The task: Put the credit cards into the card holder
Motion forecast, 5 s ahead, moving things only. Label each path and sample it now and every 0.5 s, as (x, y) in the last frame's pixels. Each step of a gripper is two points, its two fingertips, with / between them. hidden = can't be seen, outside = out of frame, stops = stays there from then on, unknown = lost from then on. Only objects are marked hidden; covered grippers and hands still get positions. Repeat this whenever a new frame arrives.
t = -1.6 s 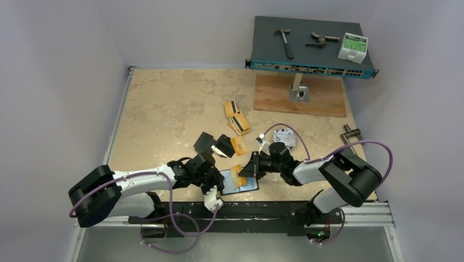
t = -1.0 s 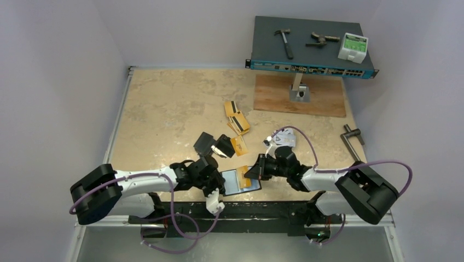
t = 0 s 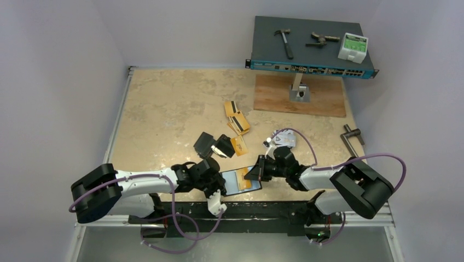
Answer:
gold credit card: (244, 179) (243, 180) (242, 180) (240, 181) (240, 181) (238, 182) (235, 182) stops
robot's left gripper: (225, 181)/(222, 184) (225, 181)/(222, 184) (225, 182)/(222, 184) (225, 182)/(222, 184) (224, 182)/(222, 184) (225, 182)/(222, 184) (225, 182)/(222, 183) (224, 181)/(222, 183) (226, 179)/(222, 182) (227, 148)/(224, 156) (223, 144)/(223, 152)
robot's right gripper: (245, 177)/(245, 177) (243, 179)/(244, 179) (240, 178)/(241, 178) (240, 179)/(242, 179) (239, 178)/(246, 177) (234, 182)/(242, 180) (230, 187)/(238, 184) (228, 188)/(237, 185) (238, 169)/(249, 167) (262, 140)/(277, 145) (289, 129)/(306, 140)

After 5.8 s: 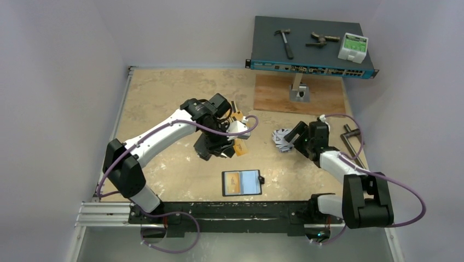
silver card with black stripe: hidden hidden hidden hidden (285, 143) (284, 146) (284, 150) (284, 151) (288, 152) (294, 162) (294, 162)
fanned silver cards: (283, 140) (283, 140) (284, 140) (284, 140) (285, 140) (284, 140) (283, 141) (275, 140) (261, 139) (255, 138) (255, 138)
robot's right gripper: (285, 137)/(297, 147) (290, 141)/(296, 147) (287, 138)/(297, 147) (290, 139)/(294, 144) (294, 144)/(298, 149) (292, 147)/(297, 153) (285, 149)/(293, 156) (285, 149)/(290, 154) (285, 144)/(286, 145) (281, 139)/(289, 145) (281, 132)/(293, 141)

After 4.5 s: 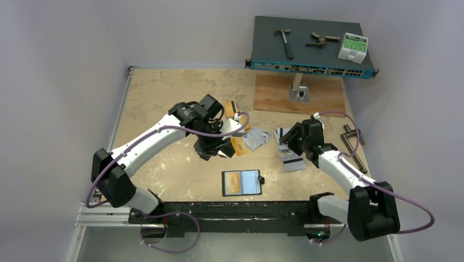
silver card with black stripe: (283, 138) (284, 139) (284, 140) (284, 142) (284, 143) (281, 139) (267, 135) (258, 138) stops
robot's left gripper: (215, 149)/(216, 154) (215, 149)/(216, 155) (214, 148)/(216, 154) (214, 148)/(216, 154) (214, 149)/(216, 154) (223, 143)/(225, 149) (240, 123)/(243, 128) (244, 127)/(244, 130) (241, 134)/(240, 135) (244, 132)/(242, 140) (244, 137)/(244, 139)
robot's right gripper: (281, 139)/(288, 145) (281, 132)/(293, 141) (283, 134)/(292, 141) (287, 141)/(290, 144) (290, 144)/(291, 145) (284, 135)/(284, 136) (267, 131)/(268, 130) (258, 135)/(258, 135) stops

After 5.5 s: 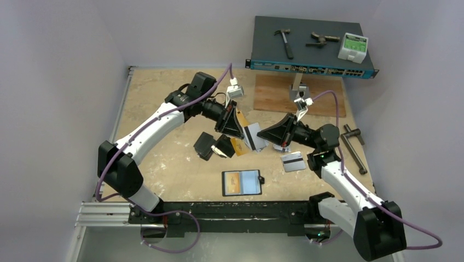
silver card with black stripe: (254, 137) (261, 134) (275, 134) (282, 134) (274, 134) (267, 133) (260, 130) (255, 126) (251, 123) (249, 123) (247, 124)
robot's left gripper: (244, 136)/(244, 136) (242, 136)/(243, 136) (242, 138)/(242, 138) (254, 134)/(254, 135) (265, 135)/(271, 142) (247, 132)/(249, 143) (247, 128)/(250, 134) (250, 125)/(250, 127) (249, 126)/(249, 126) (245, 126)/(245, 126) (244, 129)/(244, 129)
robot's right gripper: (258, 133)/(258, 132) (268, 127)/(268, 127) (283, 129)/(284, 129) (290, 128)/(291, 129) (293, 128)/(294, 128) (270, 133)/(271, 133) (263, 129)/(263, 129) (260, 122)/(260, 122) (255, 119)/(255, 118) (250, 119)/(250, 118) (249, 123)/(249, 123)

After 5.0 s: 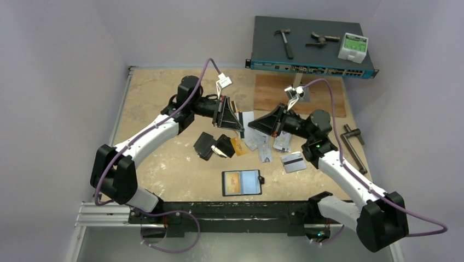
silver card with black stripe: (246, 124) (259, 153) (265, 173) (264, 180) (265, 177) (262, 182) (259, 180) (256, 178) (255, 176) (260, 182) (264, 187)
robot's left gripper: (244, 129)/(244, 129) (229, 145)/(230, 149) (224, 171)/(224, 177) (228, 172)/(226, 179) (225, 173)/(223, 179) (226, 172)/(223, 178) (225, 171)/(223, 177) (222, 169)/(220, 175) stops
robot's right gripper: (249, 123)/(249, 123) (262, 149)/(262, 149) (265, 171)/(266, 171) (262, 178)/(263, 178) (263, 174)/(263, 174) (263, 179)/(264, 179) (256, 179)/(257, 179) (244, 174)/(245, 174) (248, 176)/(248, 176) (260, 193)/(260, 193) (267, 196)/(268, 196)

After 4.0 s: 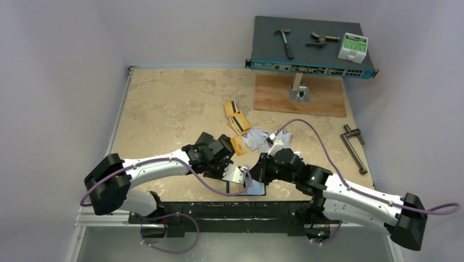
silver card with black stripe: (255, 176) (260, 181) (264, 187) (268, 192) (268, 193) (268, 193) (267, 194) (262, 194) (257, 190) (250, 185) (248, 179)
robot's right gripper: (247, 174)/(247, 174) (258, 192)/(259, 192) (267, 196)/(268, 196) (267, 190)/(268, 190) (266, 189)/(267, 189) (267, 190)/(267, 191) (266, 191)/(267, 191) (261, 191)/(262, 192) (254, 185)/(255, 186) (247, 182)/(248, 182) (245, 179)/(246, 179)

